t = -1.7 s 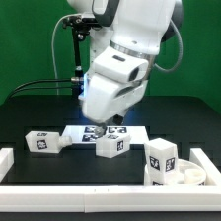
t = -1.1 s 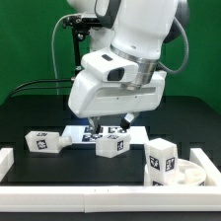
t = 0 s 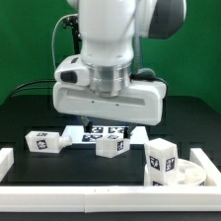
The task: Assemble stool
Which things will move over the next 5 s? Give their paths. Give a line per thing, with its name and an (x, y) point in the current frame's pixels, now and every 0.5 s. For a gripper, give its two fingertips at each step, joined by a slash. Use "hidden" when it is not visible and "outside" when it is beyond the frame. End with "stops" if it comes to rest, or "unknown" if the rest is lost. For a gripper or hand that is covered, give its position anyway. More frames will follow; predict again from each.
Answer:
white stool leg: (114, 145) (114, 145) (114, 145) (114, 145) (114, 145) (118, 133) (127, 113) (141, 111) (163, 109) (186, 121) (190, 129)
gripper: (91, 132)/(123, 137) (87, 128)/(117, 134) (93, 131)/(119, 140) (95, 134)/(120, 143) (101, 139)/(122, 148) (106, 137)/(119, 142) (120, 105)/(135, 109) (143, 102)/(159, 104) (151, 102)/(171, 102) (183, 115)/(203, 114) (179, 127)/(200, 126)

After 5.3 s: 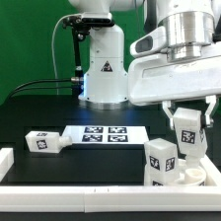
white stool leg: (191, 135) (194, 141) (196, 146) (194, 149) (193, 150) (192, 152) stops
gripper: (181, 129)/(202, 127) (184, 135)/(205, 134) (187, 140)/(207, 139) (187, 143)/(207, 142) (184, 146)/(205, 145) (177, 147)/(213, 145) (174, 131)/(215, 130) (175, 130)/(215, 130) (170, 128)/(210, 125) (179, 129)/(206, 126) (196, 131)/(204, 122)

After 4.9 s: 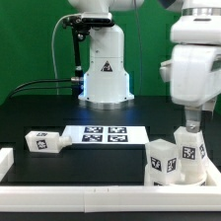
white stool leg: (191, 153) (191, 153) (191, 153) (190, 154) (196, 154) (198, 153) (199, 155) (201, 157) (204, 159) stops
white stool leg: (163, 163) (163, 163) (163, 163) (159, 162) (158, 161) (158, 160) (157, 160) (158, 159) (161, 159) (160, 161) (160, 161)
gripper: (196, 130)/(205, 122) (195, 136)/(208, 126) (187, 144)/(201, 134) (186, 142)/(199, 136) (186, 139)/(204, 139) (189, 137)/(211, 139) (193, 139)/(211, 145) (199, 139)/(212, 146) (211, 141)/(211, 148) (211, 136)/(215, 147) (204, 123)/outside

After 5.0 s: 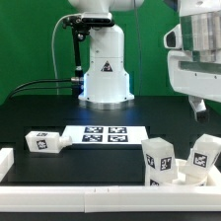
white stool leg: (203, 159) (203, 159) (203, 159) (203, 159) (202, 159) (199, 159) (200, 160) (197, 160) (195, 160) (194, 159) (194, 159)
gripper: (204, 123)/outside (191, 130)/outside (186, 134)/outside (197, 145)/outside (190, 150)/(211, 141) (192, 147)/(208, 144) (190, 145)/(213, 147) (189, 144)/(210, 149) (192, 142)/(204, 150) (197, 142)/(196, 150) (199, 141)/(196, 150)

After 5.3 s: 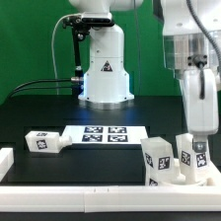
white stool leg: (193, 159) (194, 158) (194, 158) (194, 158) (194, 158) (194, 158) (195, 158) (197, 160) (200, 159) stops
gripper: (196, 133)/(201, 148) (189, 127)/(214, 139) (180, 133)/outside (176, 135)/(219, 135) (178, 146)/(212, 140) (183, 145)/(204, 142) (185, 141)/(206, 144) (190, 142)/(209, 147) (202, 139)/(209, 147) (206, 139)/(207, 148) (210, 141)/(207, 149)

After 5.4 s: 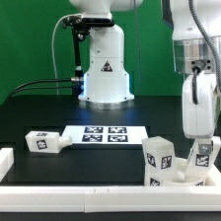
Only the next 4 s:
white stool leg: (202, 160) (202, 159) (202, 159) (202, 159) (202, 159) (202, 159) (201, 159) (196, 159) (194, 160)
round white stool seat: (175, 176) (175, 176) (175, 176) (175, 176) (175, 176) (175, 176) (175, 176) (170, 176) (169, 176)
white stool leg: (160, 160) (160, 160) (160, 160) (160, 160) (160, 160) (160, 160) (160, 160) (153, 160) (152, 160)
gripper: (210, 139)/(207, 151) (201, 132)/outside (192, 134)/outside (187, 137)/outside (197, 135)/outside (197, 138)/(215, 130) (215, 149)/(212, 136) (209, 146)/(205, 134) (209, 142)/(206, 131)

